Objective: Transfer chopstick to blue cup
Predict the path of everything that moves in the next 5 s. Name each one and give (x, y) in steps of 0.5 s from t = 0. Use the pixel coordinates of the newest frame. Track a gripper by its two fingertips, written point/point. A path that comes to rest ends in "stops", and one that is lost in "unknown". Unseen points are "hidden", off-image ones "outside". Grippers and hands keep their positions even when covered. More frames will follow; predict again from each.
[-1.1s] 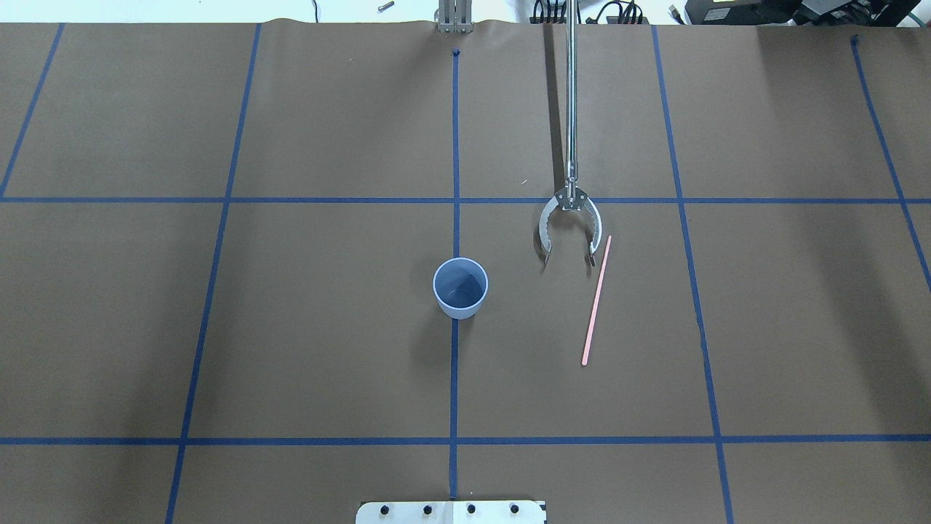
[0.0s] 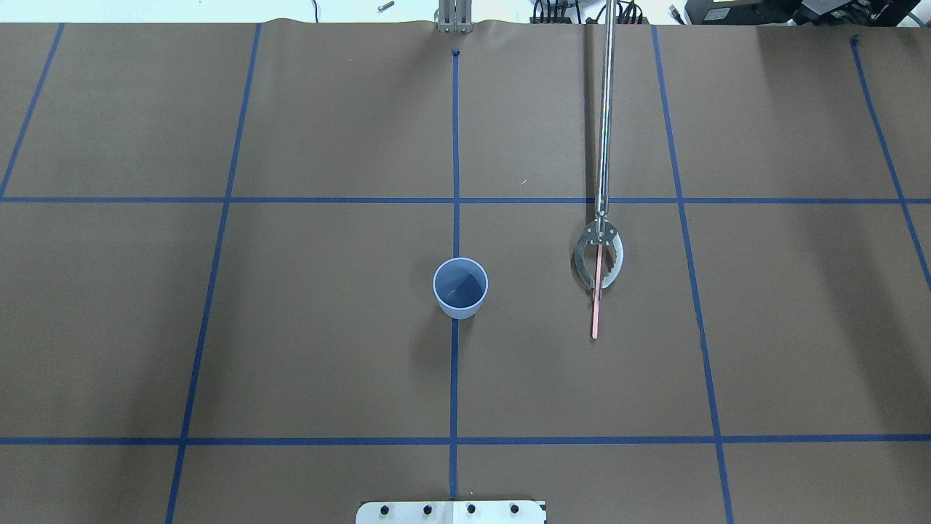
pink chopstick: (598, 278) (585, 179) (584, 155) (619, 145) (661, 135) (695, 144) (777, 182) (922, 233) hidden hidden hidden
long-reach claw gripper: (591, 293)/(601, 291) (570, 180)/(574, 175) (560, 152)/(563, 148) (593, 144)/(596, 140) (635, 135)/(638, 129) (670, 144)/(673, 138) (755, 183)/(759, 178) (925, 233)/(930, 229) outside outside outside

